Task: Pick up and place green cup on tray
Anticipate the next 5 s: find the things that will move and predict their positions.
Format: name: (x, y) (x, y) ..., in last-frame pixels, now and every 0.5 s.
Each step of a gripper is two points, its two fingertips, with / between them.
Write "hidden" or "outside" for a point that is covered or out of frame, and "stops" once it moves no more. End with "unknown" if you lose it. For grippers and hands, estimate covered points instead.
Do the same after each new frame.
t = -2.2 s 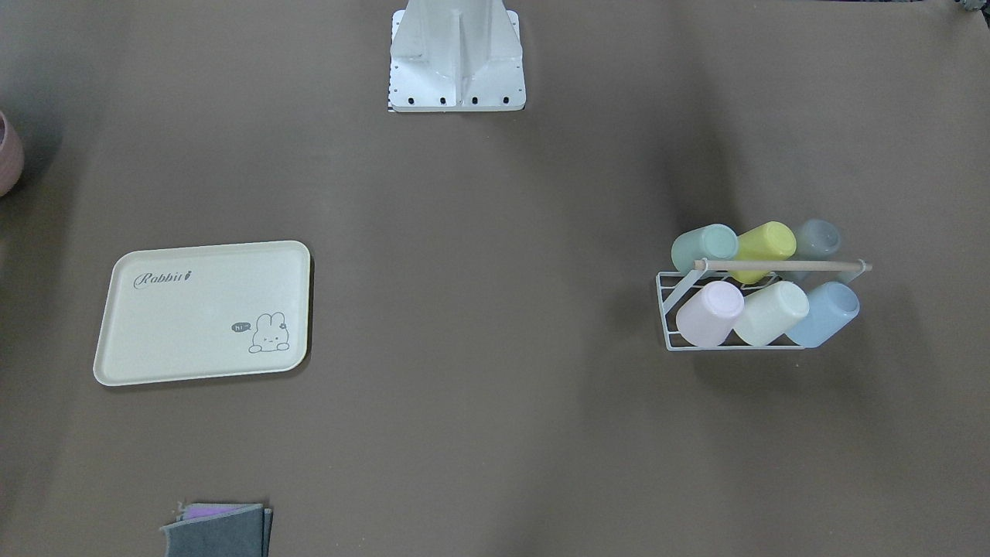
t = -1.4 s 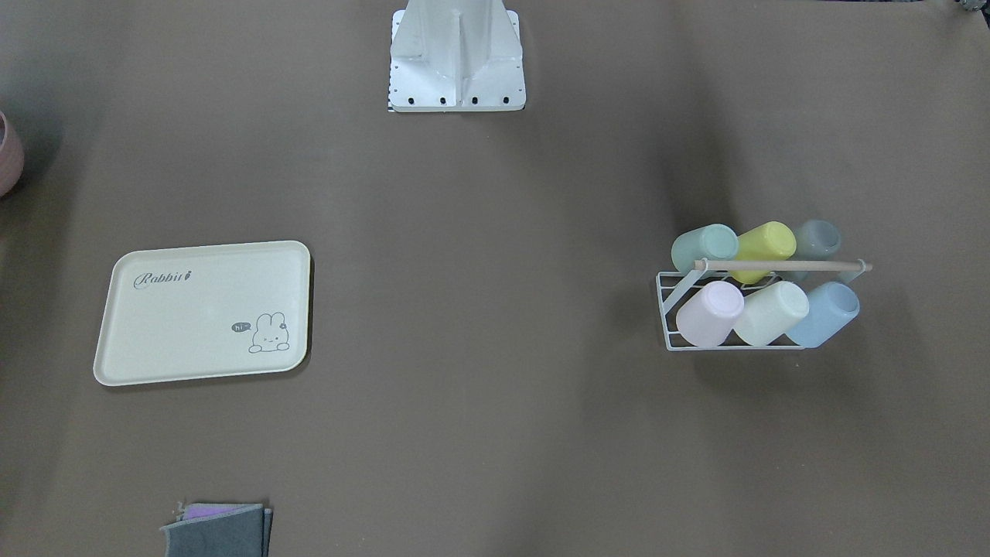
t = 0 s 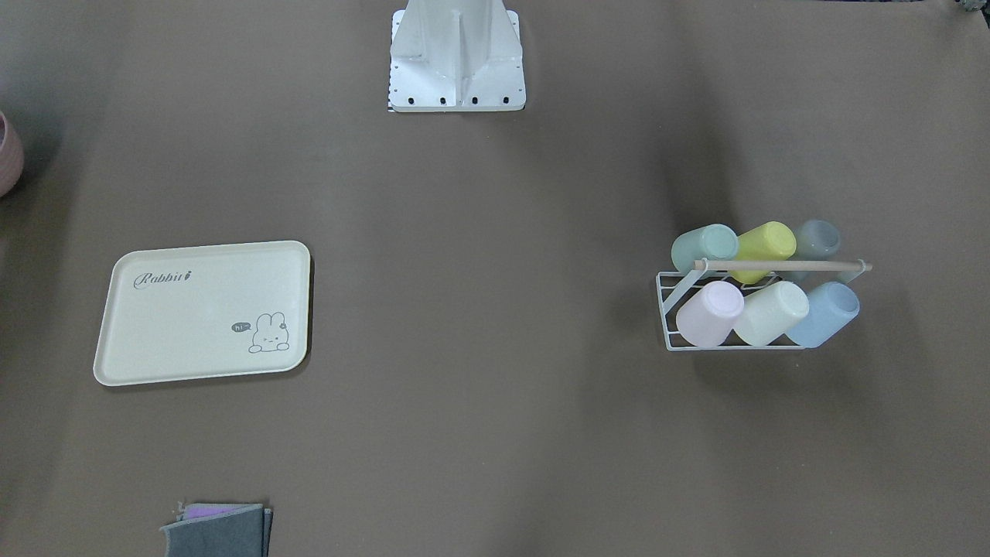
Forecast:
robot's left gripper: outside outside outside outside outside/(985, 186) (977, 199)/(899, 193) (909, 201)/(832, 186) (843, 203)/(779, 178) (806, 212)/(764, 178) (770, 219)/(748, 181) (741, 235)/(742, 190)
robot's right gripper: outside outside outside (48, 295)/outside (97, 318)/(40, 323) (126, 319)/(73, 324) (126, 320)/(87, 324) (124, 319)/(92, 323) stops

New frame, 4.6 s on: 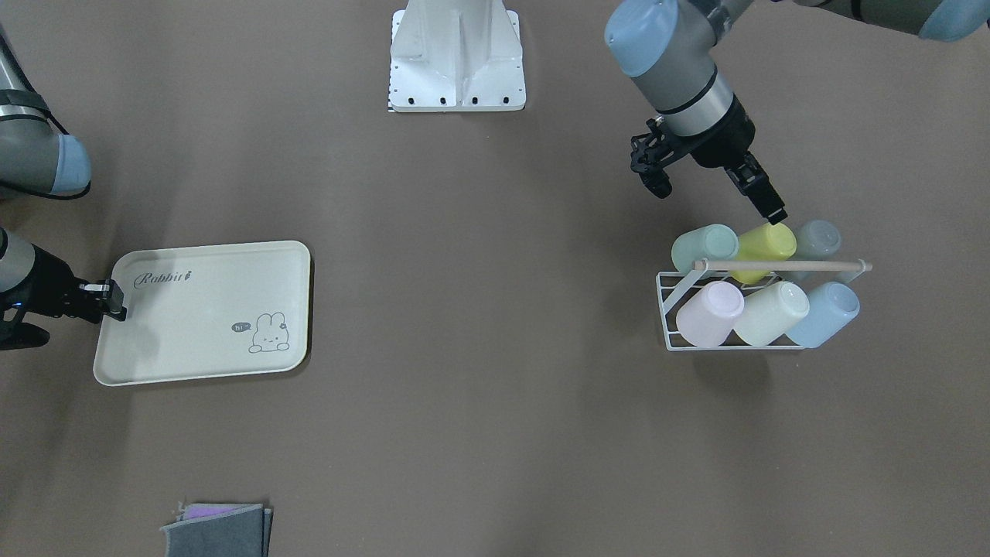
cream rabbit tray: (204, 313) (204, 313) (204, 312) (202, 312) (199, 311) (206, 314) (221, 319) (239, 323) (341, 326) (414, 329) (438, 332)
robot's left gripper: (764, 220)/(746, 182) (732, 237)/(737, 192) (712, 240)/(727, 194) (685, 247)/(704, 203) (676, 268)/(697, 226) (685, 263)/(701, 222) (694, 263)/(708, 223) (698, 269)/(714, 230) (701, 272)/(718, 235) (706, 271)/(721, 239) (710, 263)/(724, 232)
robot's right gripper: (121, 319)/(96, 322) (118, 318)/(97, 320) (114, 318)/(100, 320) (111, 318)/(100, 319) (106, 318)/(101, 319) (93, 317)/(89, 317) (97, 315)/(94, 316) (155, 332)/(152, 333) (253, 337)/(250, 338) (324, 316)/(322, 317) (345, 324)/(342, 325)

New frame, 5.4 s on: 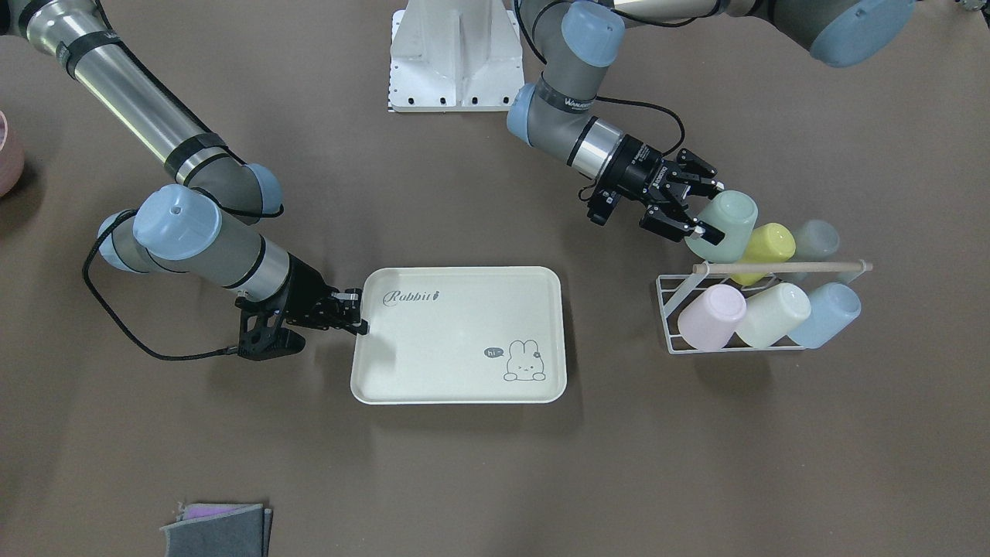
green cup: (722, 226) (727, 201) (694, 210) (661, 223) (608, 243) (538, 268) (479, 291) (483, 304) (487, 320) (488, 334) (484, 339)
robot's left gripper: (723, 238)/(737, 206) (732, 209)/(739, 182) (729, 194)/(711, 184) (677, 218)/(639, 222) (591, 259)/(545, 259) (518, 284)/(471, 279) (501, 293)/(457, 291) (506, 310)/(464, 309) (506, 324)/(464, 324) (507, 340)/(465, 341) (503, 345)/(461, 346)
robot's right gripper: (364, 334)/(361, 334) (376, 329)/(372, 330) (377, 326)/(341, 332) (298, 326)/(251, 332) (168, 347)/(117, 354) (32, 327)/outside outside outside outside outside outside

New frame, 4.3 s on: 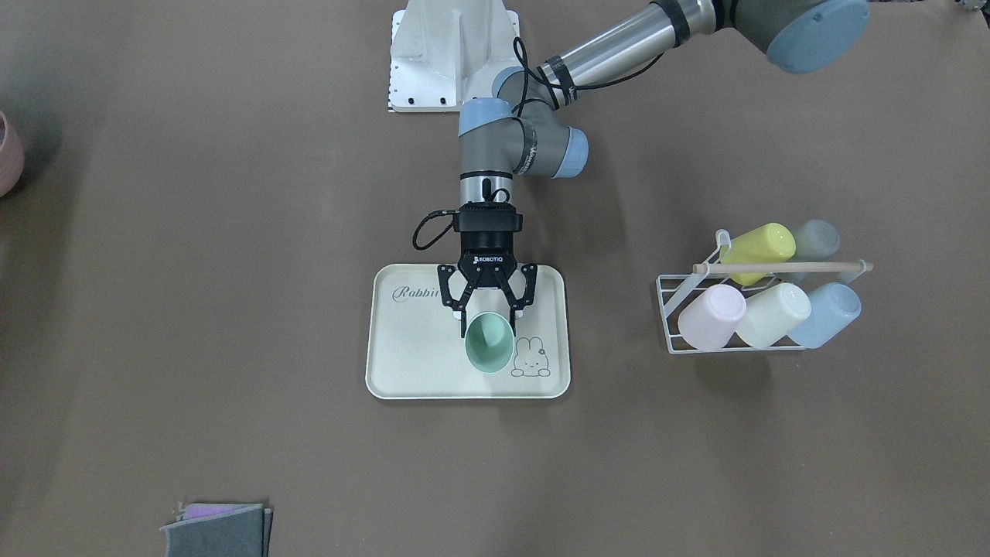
green cup: (489, 333) (486, 337) (482, 342) (476, 338) (473, 336) (473, 327) (473, 318) (473, 308) (474, 301) stops
robot's left gripper: (508, 336)/(466, 337) (505, 344)/(463, 345) (497, 343)/(455, 344) (494, 341)/(452, 341) (492, 337)/(451, 337) (490, 330)/(449, 330) (489, 323)/(449, 323) (492, 313)/(448, 313) (500, 308)/(446, 307) (503, 297)/(448, 294) (500, 280)/(442, 273)

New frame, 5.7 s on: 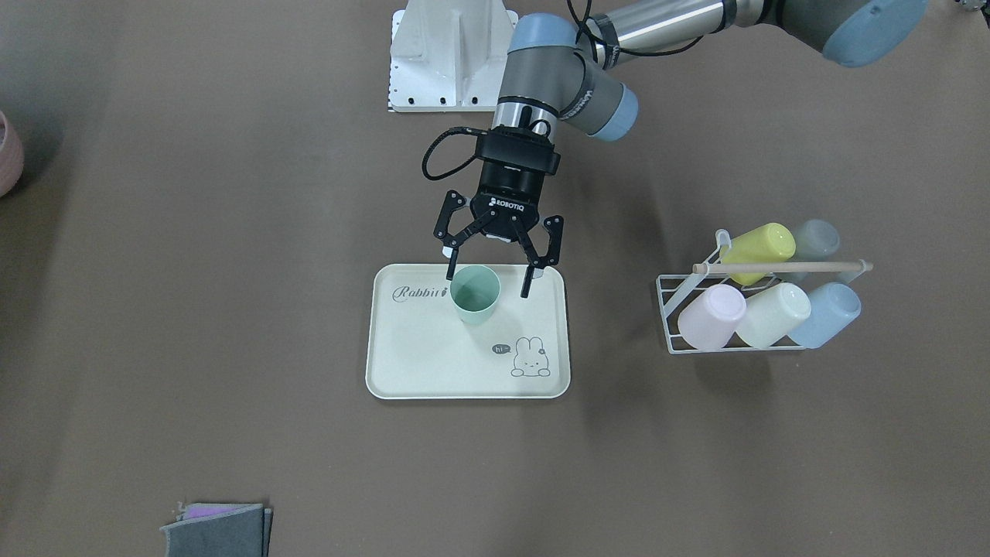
robot's left gripper: (519, 296)/(451, 281) (633, 344)/(558, 324) (878, 349)/(801, 343) outside/(959, 271) outside outside outside stops

